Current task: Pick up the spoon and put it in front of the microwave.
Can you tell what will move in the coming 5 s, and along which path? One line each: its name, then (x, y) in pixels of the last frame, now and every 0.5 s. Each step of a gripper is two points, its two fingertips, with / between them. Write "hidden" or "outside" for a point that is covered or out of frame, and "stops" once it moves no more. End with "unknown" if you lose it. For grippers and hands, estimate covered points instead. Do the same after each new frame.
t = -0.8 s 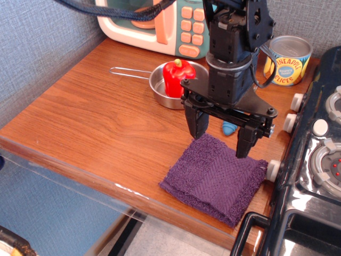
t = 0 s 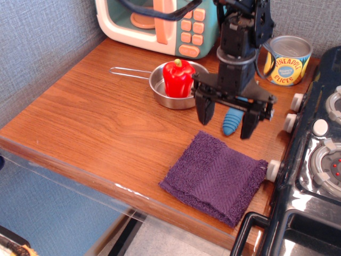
blue-handled fork: (237, 106) (237, 106) (233, 105) (228, 104) (242, 104) (219, 77) (140, 52) (115, 67) (90, 83) (78, 85) (76, 85)
black robot gripper: (205, 124)/(245, 138) (204, 114)/(242, 125) (208, 112)/(240, 120) (213, 111)/(237, 116) (229, 111)/(250, 116) (205, 83)/(226, 90) (127, 57)/(146, 66) (102, 72)/(119, 80) (76, 86)/(91, 94) (63, 87)/(80, 94) (58, 76)/(83, 87)

